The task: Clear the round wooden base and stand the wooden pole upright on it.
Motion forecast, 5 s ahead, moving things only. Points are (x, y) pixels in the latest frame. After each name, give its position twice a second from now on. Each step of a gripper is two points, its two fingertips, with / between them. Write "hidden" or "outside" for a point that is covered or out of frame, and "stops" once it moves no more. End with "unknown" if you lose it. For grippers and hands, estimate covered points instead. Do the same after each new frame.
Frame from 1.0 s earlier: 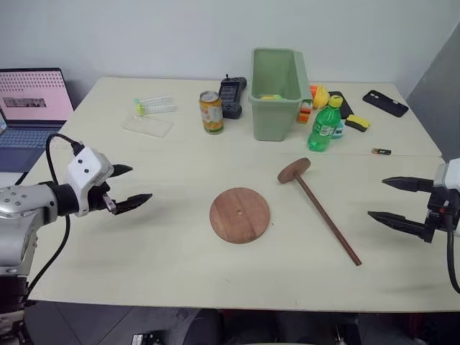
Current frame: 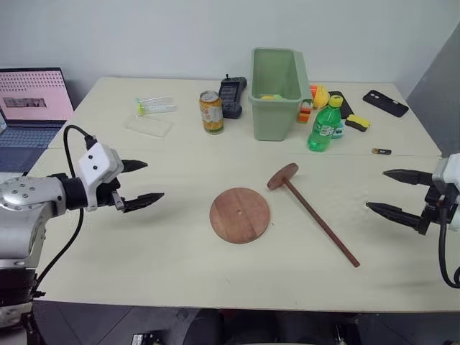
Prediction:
wooden pole with round top: (307, 205) (305, 206) (305, 206) (305, 206) (305, 206) (291, 173) (268, 119) (246, 121) (237, 141) (235, 147) (233, 149)
left gripper: (148, 165)/(165, 194) (211, 183)/(214, 220) (234, 188)/(234, 228) (245, 189)/(246, 229) (256, 189)/(258, 230) (235, 186)/(239, 225) (197, 182)/(204, 216) (197, 189)/(203, 224) (201, 190)/(205, 226) stops
right gripper: (382, 172)/(365, 204) (346, 182)/(329, 210) (324, 186)/(309, 208) (312, 188)/(300, 204) (299, 191)/(291, 200) (282, 165)/(276, 173) (260, 123)/(254, 131) (237, 123)/(230, 131) (231, 144)/(223, 148) (228, 150)/(222, 154) (226, 152)/(221, 157)

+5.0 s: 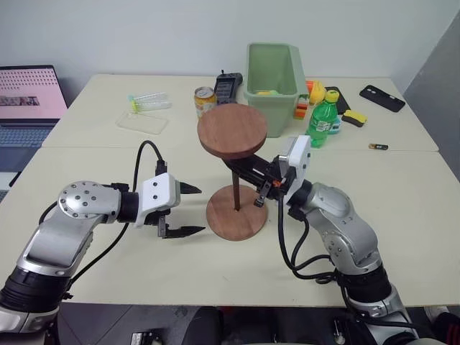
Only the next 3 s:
left gripper: (202, 192)/(206, 228) (201, 192)/(204, 227) (201, 192)/(205, 227) (202, 192)/(205, 227) (202, 193)/(206, 228) (191, 189)/(198, 222) (170, 183)/(180, 214)
right gripper: (226, 152)/(221, 157) (227, 160)/(221, 164) (225, 158)/(219, 162) (228, 165)/(221, 173) (234, 178)/(225, 193) (268, 181)/(257, 207) (310, 185)/(299, 218)

